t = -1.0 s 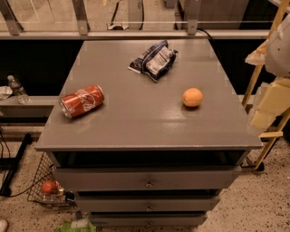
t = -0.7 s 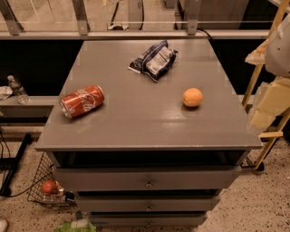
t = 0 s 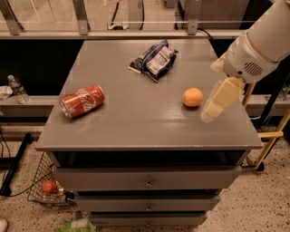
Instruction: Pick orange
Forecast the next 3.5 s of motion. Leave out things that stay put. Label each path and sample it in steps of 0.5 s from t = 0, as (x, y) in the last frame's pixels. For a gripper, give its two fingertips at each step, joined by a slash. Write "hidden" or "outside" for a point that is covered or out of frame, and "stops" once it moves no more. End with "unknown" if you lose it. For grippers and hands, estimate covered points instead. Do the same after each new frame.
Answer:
orange: (193, 97) (193, 97) (193, 97) (193, 97) (193, 97) (193, 97) (196, 87) (197, 78)
robot gripper: (206, 119)/(212, 68) (190, 113)/(202, 69) (183, 109)/(198, 70) (182, 112)/(197, 74) (183, 112)/(194, 83) (186, 106)/(191, 92) (189, 97)/(193, 81) (191, 88)/(193, 70)

